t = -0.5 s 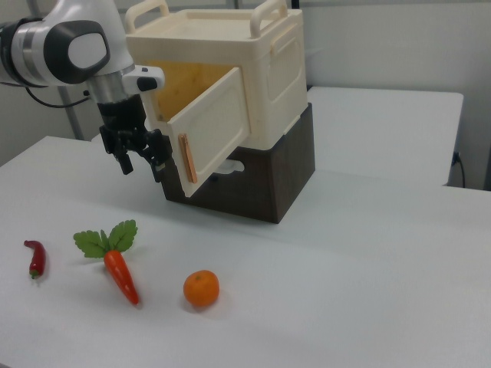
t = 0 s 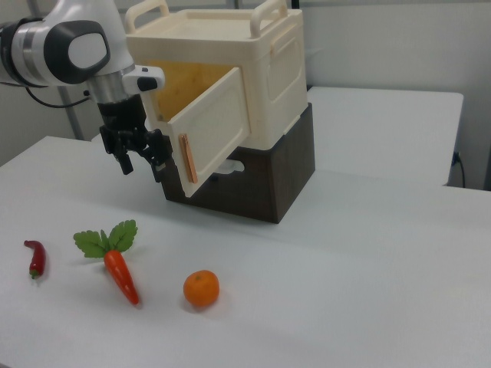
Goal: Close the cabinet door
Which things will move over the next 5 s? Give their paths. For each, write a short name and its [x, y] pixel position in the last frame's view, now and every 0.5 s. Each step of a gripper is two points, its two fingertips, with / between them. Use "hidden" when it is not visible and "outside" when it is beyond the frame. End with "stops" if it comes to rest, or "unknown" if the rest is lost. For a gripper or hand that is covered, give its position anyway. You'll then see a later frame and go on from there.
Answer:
cream cabinet door with copper handle: [209, 129] [209, 129] [209, 129] [209, 129] [206, 125] [197, 119] [189, 112] [187, 106] [192, 101] [197, 97] [198, 97]
gripper: [161, 179]/[131, 173] [156, 181]/[138, 178] [147, 166]/[147, 166] [148, 95]/[147, 95] [193, 73]/[193, 73] [222, 101]/[222, 101] [194, 99]/[193, 99] [197, 80]/[196, 80] [198, 81]/[198, 81] [182, 126]/[181, 125] [150, 159]/[149, 159]

